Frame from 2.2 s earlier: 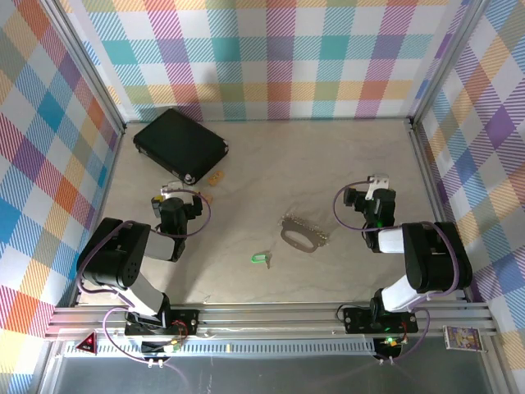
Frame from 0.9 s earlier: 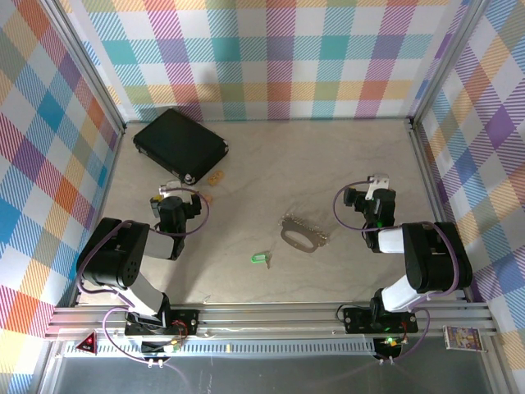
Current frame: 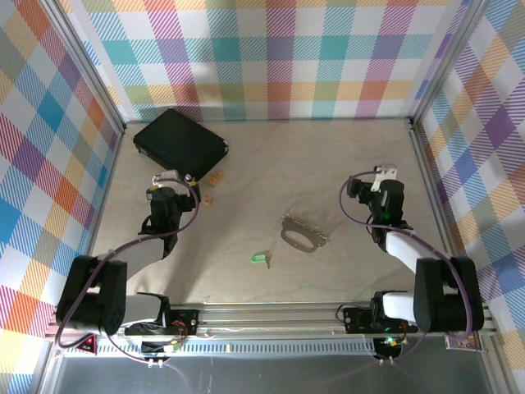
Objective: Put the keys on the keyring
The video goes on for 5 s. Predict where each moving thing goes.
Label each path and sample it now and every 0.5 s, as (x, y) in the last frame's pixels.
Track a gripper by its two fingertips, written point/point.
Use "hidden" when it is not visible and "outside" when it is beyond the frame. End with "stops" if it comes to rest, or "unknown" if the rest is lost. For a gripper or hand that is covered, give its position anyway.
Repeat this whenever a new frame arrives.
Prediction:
robot's left gripper: (160, 187)/(190, 184) (172, 191)/(199, 184) (224, 214)/(248, 215) (253, 223)/(270, 222) (264, 222)/(277, 221) (271, 224)/(281, 223) (276, 222)/(283, 222) (279, 222)/(282, 222) (281, 222)/(283, 222) stops
robot's right gripper: (356, 177)/(385, 180) (354, 173)/(382, 183) (323, 206)/(349, 212) (316, 220)/(340, 226) (315, 223)/(338, 229) (315, 223)/(338, 229) (315, 222)/(339, 229) (317, 223)/(341, 230) stops

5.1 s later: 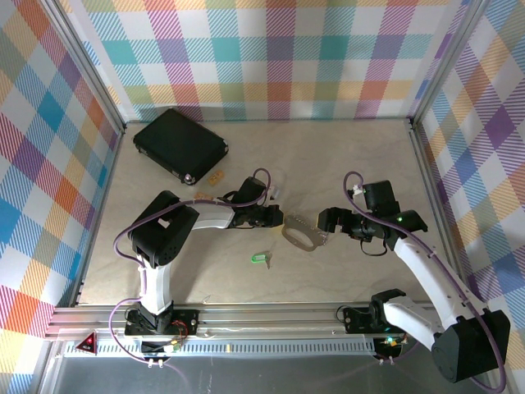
metal plate with keyrings: (304, 232) (293, 223) (281, 204) (284, 193) (281, 204) (280, 204) (279, 197) (279, 195) (280, 198) (281, 201) (283, 203)
robot's left gripper: (283, 220)/(283, 220) (281, 211)/(281, 211) (275, 189)/(275, 189) (270, 175)/(270, 175) (272, 185)/(272, 185) (271, 184)/(271, 184) (267, 171)/(267, 172) (277, 173)/(277, 173) (280, 173)/(280, 173) (280, 176)/(280, 176) (282, 178)/(282, 178)
robot's right gripper: (320, 223)/(344, 229) (318, 214)/(342, 219) (314, 199)/(329, 192) (315, 201)/(317, 184) (300, 203)/(304, 179) (293, 208)/(294, 191) (284, 210)/(293, 186) (275, 210)/(287, 193) (283, 202)/(288, 195) (287, 199)/(287, 199) (287, 205)/(288, 204)

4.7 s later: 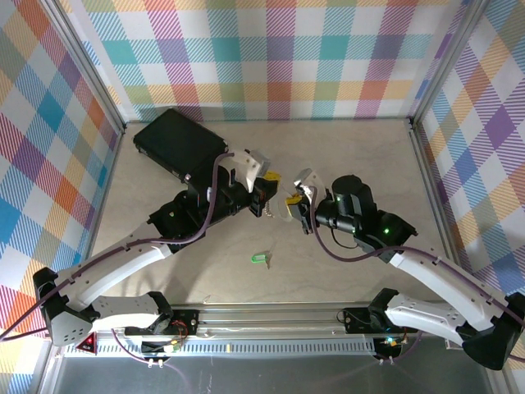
metal plate with keyrings: (281, 202) (283, 204) (284, 209) (286, 208) (287, 206) (288, 207) (289, 207) (287, 208) (285, 211) (284, 223) (284, 224)
robot's left gripper: (279, 178)/(279, 178) (283, 178)/(283, 178) (281, 179)/(281, 179) (278, 193)/(279, 193) (267, 196)/(271, 201) (268, 196)/(278, 212) (274, 181)/(283, 192) (268, 175)/(271, 179) (255, 187)/(259, 191) (243, 216)/(249, 221) (248, 230)/(254, 234)
robot's right gripper: (286, 202)/(286, 202) (287, 207)/(287, 206) (289, 208)/(289, 208) (291, 205)/(291, 205) (290, 203)/(291, 203) (288, 203)/(289, 202) (290, 205)/(290, 205) (291, 207)/(292, 206) (287, 210)/(287, 209) (287, 222)/(288, 222) (288, 220)/(288, 220)

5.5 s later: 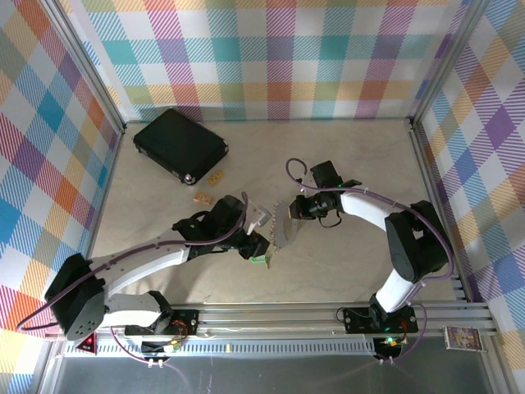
robot's left gripper: (263, 240)/(268, 244) (265, 241)/(273, 248) (279, 244)/(286, 252) (285, 243)/(292, 248) (263, 226)/(272, 228) (263, 225)/(270, 228) (261, 225)/(269, 228) stops
robot's right gripper: (291, 215)/(293, 215) (296, 218)/(308, 219) (309, 208)/(329, 211) (308, 216)/(326, 219) (291, 247)/(304, 246) (287, 243)/(295, 242) (286, 248)/(292, 247) (286, 250)/(290, 249) (286, 251)/(289, 250) stops

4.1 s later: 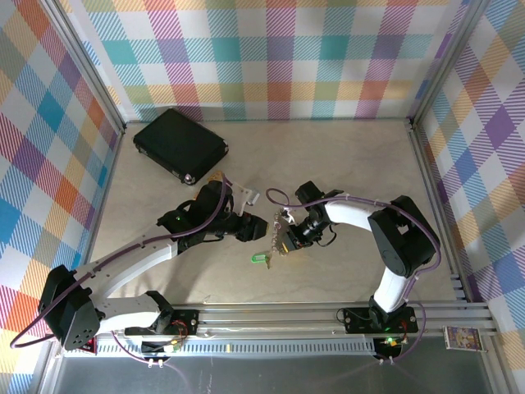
metal plate with keyrings: (287, 231) (287, 231) (287, 231) (286, 231) (286, 231) (286, 231) (287, 231) (287, 232) (286, 233) (287, 236) (274, 221)
robot's left gripper: (260, 223)/(268, 226) (260, 222)/(267, 226) (259, 222)/(266, 225) (258, 222)/(265, 225) (257, 223)/(264, 226) (256, 224)/(264, 227) (255, 223)/(263, 227) (253, 223)/(260, 227) (254, 223)/(261, 227) (263, 215)/(267, 221) (268, 204)/(269, 216)
robot's right gripper: (286, 251)/(288, 250) (285, 252)/(288, 251) (285, 256)/(288, 255) (286, 253)/(289, 254) (285, 252)/(288, 253) (285, 253)/(287, 253) (285, 253)/(287, 253) (288, 253)/(288, 253) (293, 238)/(294, 237) (295, 226)/(295, 225) (291, 203)/(291, 203)

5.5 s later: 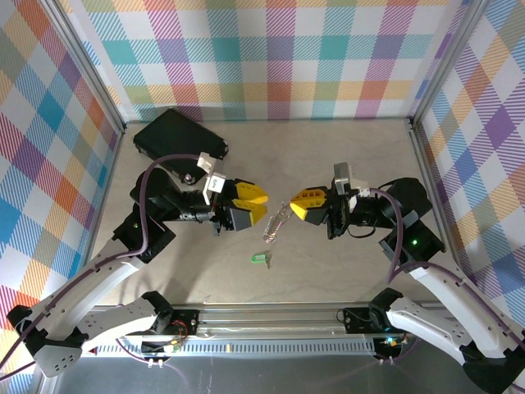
metal plate with keyrings: (276, 223) (279, 224) (281, 225) (284, 224) (282, 229) (282, 236) (297, 248) (309, 270) stops
robot's left gripper: (267, 197)/(266, 208) (278, 201)/(277, 211) (286, 211)/(285, 219) (287, 205)/(287, 210) (284, 200)/(285, 203) (278, 212)/(279, 213) (267, 217)/(268, 218) (268, 224)/(269, 226) (283, 253)/(286, 257) (287, 249)/(289, 253) (282, 242)/(284, 246)
robot's right gripper: (292, 203)/(292, 202) (294, 200)/(294, 199) (295, 199)/(295, 198) (293, 198)/(293, 197) (288, 203)/(288, 202) (290, 214)/(290, 213) (290, 223)/(291, 222) (295, 231)/(301, 229) (313, 245)/(329, 250) (318, 281)/(334, 291) (314, 288)/(330, 295)

